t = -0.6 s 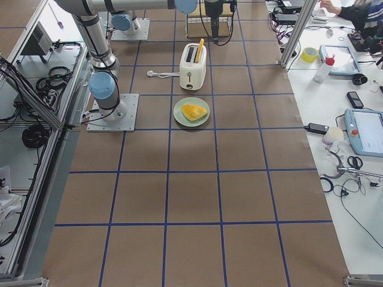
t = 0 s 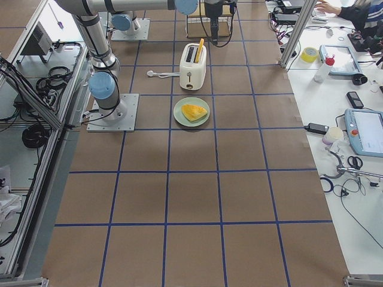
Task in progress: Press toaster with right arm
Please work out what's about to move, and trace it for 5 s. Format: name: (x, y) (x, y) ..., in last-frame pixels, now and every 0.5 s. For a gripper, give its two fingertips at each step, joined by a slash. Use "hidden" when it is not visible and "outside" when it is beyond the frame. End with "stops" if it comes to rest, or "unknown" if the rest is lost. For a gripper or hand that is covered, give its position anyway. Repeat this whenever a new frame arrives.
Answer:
robot gripper: (215, 44)/(215, 42) (207, 50)/(208, 50) (199, 57)/(201, 57) (192, 64)/(193, 64) (190, 69)/(192, 69) (189, 73)/(191, 73) (189, 76)/(191, 76) (189, 78)/(191, 78) (189, 80)/(191, 80) (194, 71)/(195, 71) (203, 61)/(204, 60)

